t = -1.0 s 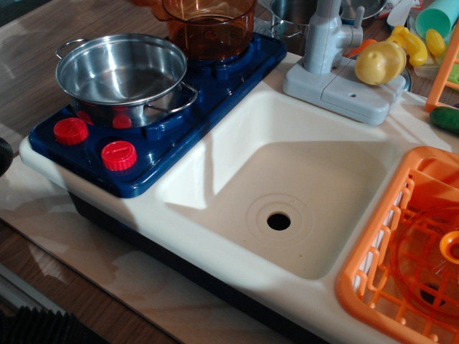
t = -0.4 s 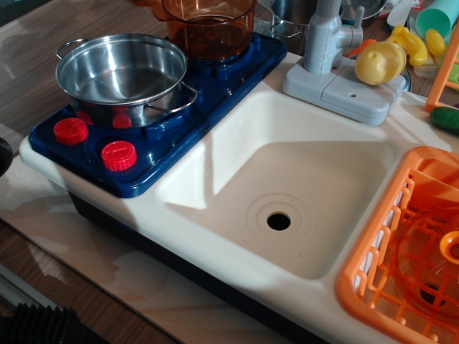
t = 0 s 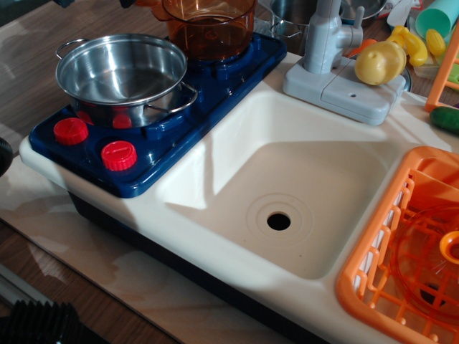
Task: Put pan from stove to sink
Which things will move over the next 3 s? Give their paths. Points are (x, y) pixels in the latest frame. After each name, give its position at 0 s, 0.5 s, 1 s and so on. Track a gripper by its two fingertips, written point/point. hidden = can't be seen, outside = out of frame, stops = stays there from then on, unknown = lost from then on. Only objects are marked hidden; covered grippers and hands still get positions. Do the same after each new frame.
silver metal pan: (123, 80) (123, 80) (122, 80) (124, 83) (143, 89) (183, 72) (253, 77)
black robot gripper: (65, 7)/(125, 7) (50, 53)/(109, 51) (56, 72)/(110, 70) (68, 98)/(112, 96) (81, 90)/(95, 91) (115, 73)/(128, 73) (179, 75)/(192, 74)

